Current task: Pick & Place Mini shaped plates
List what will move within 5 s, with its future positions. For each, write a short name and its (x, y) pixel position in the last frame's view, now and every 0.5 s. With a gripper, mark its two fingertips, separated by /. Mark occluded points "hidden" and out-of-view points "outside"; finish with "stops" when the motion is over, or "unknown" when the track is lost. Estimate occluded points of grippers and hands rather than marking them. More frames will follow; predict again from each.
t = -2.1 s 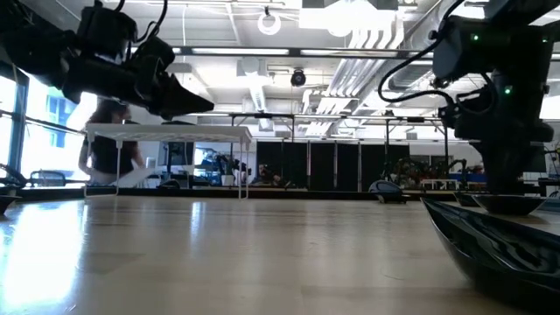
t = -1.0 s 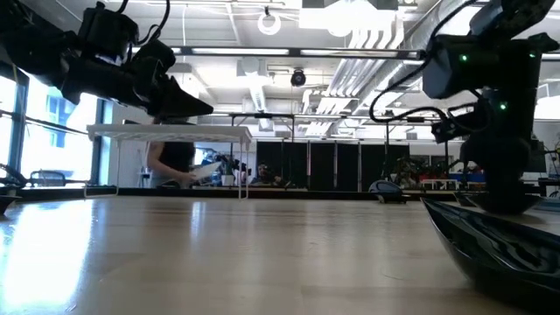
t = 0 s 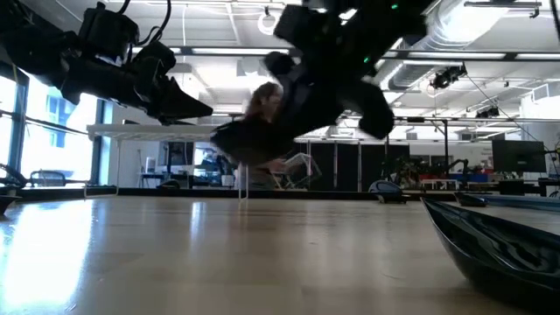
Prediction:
black teardrop mini plate: (249, 143) (204, 186) (199, 201) (199, 201) (199, 201) (199, 201) (199, 201) (199, 201) (199, 201) (199, 201) (200, 189)
robot's left gripper: (213, 110)/(213, 110) (212, 111)/(212, 111) (208, 123)/(208, 123) (202, 136)/(202, 136) (196, 148)/(196, 148) (185, 148)/(186, 146) (216, 172)/(218, 171) (215, 187)/(215, 187) (211, 189)/(210, 189) (207, 196)/(206, 196) (206, 192)/(205, 192)
robot's right gripper: (269, 143)/(268, 143) (241, 188)/(238, 185) (246, 179)/(240, 168) (283, 147)/(283, 146) (326, 147)/(326, 146) (331, 151)/(331, 151) stops

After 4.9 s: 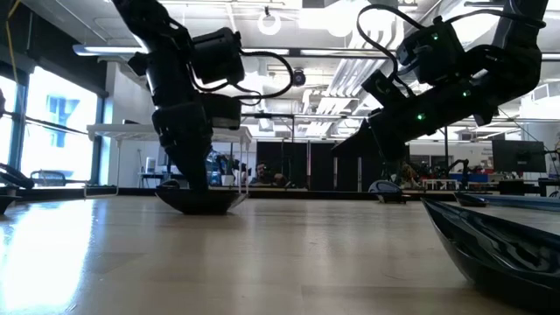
black teardrop mini plate: (199, 202) (206, 139) (213, 75) (187, 103) (182, 118) (180, 122) stops
robot's left gripper: (205, 197)/(205, 197) (213, 128)/(213, 128) (198, 76)/(199, 76) (171, 101)/(171, 101) (168, 113)/(169, 113) (165, 115)/(170, 112) (162, 106)/(166, 105) (166, 105)/(167, 105) (187, 75)/(187, 75) (203, 72)/(203, 71) (204, 83)/(203, 83)
robot's right gripper: (332, 154)/(332, 153) (332, 155)/(332, 155) (332, 155)/(332, 155) (330, 153)/(330, 153) (330, 153)/(330, 153) (330, 153)/(330, 153) (330, 153)/(330, 153) (330, 153)/(330, 153) (330, 153)/(330, 153) (326, 140)/(327, 140) (379, 134)/(384, 135)

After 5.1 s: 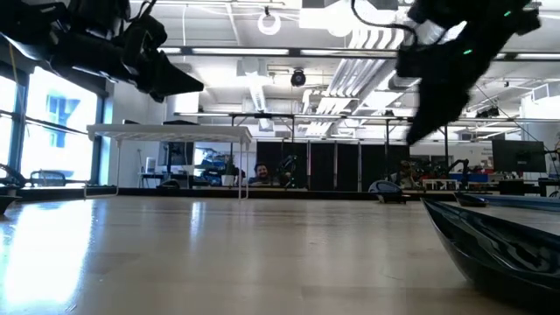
black square mini plate: hidden hidden hidden hidden hidden (492, 94) (291, 128) (263, 173) (252, 180) (252, 179) (251, 194)
robot's left gripper: (204, 86)/(204, 85) (204, 89)/(204, 89) (206, 98)/(206, 97) stops
robot's right gripper: (405, 142)/(407, 145) outside outside outside outside (513, 106)/(514, 107) (305, 134)/(306, 135) (278, 175)/(279, 175) (268, 182)/(269, 182) (268, 180)/(269, 181) (272, 201)/(273, 202)

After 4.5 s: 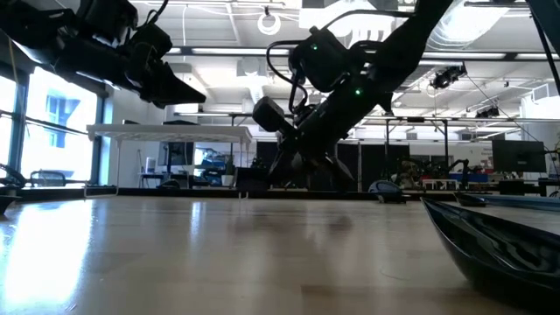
black square mini plate: (252, 179) (251, 194) (250, 202) (250, 202) (250, 202) (250, 202) (250, 202) (251, 198) (251, 164) (226, 95) (215, 104)
robot's left gripper: (206, 98)/(206, 98) (205, 99)/(205, 99) (204, 95)/(203, 94) (219, 114)/(219, 114) (240, 137)/(240, 136) (259, 172)/(261, 172) (256, 190)/(259, 192) (251, 205)/(252, 206) (250, 151)/(250, 151) (219, 88)/(219, 88) (214, 103)/(214, 103)
robot's right gripper: (268, 180)/(269, 181) (272, 201)/(273, 202) (265, 150)/(272, 155) (321, 138)/(322, 138) (352, 135)/(352, 135) stops

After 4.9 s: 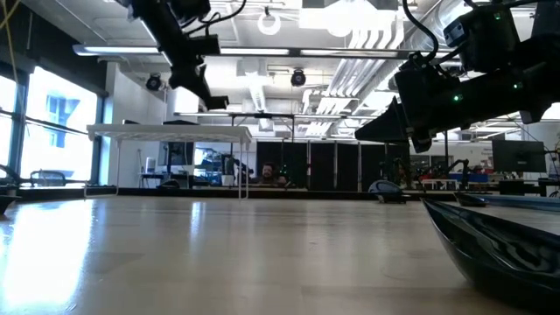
black square mini plate: (215, 102) (214, 112) (213, 121) (213, 125) (213, 125) (213, 125) (213, 125) (213, 125) hidden hidden hidden
robot's left gripper: (212, 101)/(212, 101) (211, 118)/(211, 118) (212, 117)/(212, 119) (215, 112)/(215, 115) (215, 118)/(215, 118) (216, 123)/(216, 123) (219, 116)/(219, 116) (222, 129)/(222, 129) (231, 125)/(231, 125) (224, 125)/(224, 125) (226, 131)/(226, 131)

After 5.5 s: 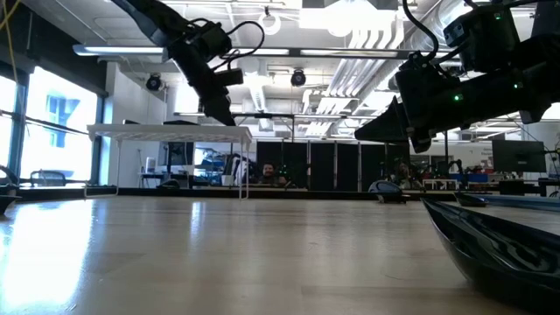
robot's left gripper: (234, 128)/(234, 128) (223, 125)/(223, 125) (229, 126)/(229, 126) (243, 115)/(243, 115) (248, 118)/(248, 118) (255, 72)/(255, 72) (238, 66)/(238, 66) (238, 69)/(238, 69) (236, 76)/(236, 75) stops
robot's right gripper: (356, 135)/(356, 135) (356, 135)/(356, 135) (356, 135)/(356, 135) (356, 135)/(356, 135) (356, 135)/(356, 135) (358, 145)/(358, 145) (401, 143)/(398, 147) (431, 151)/(416, 174) (427, 177)/(413, 199) (444, 205)/(427, 229) (442, 215)/(441, 217)

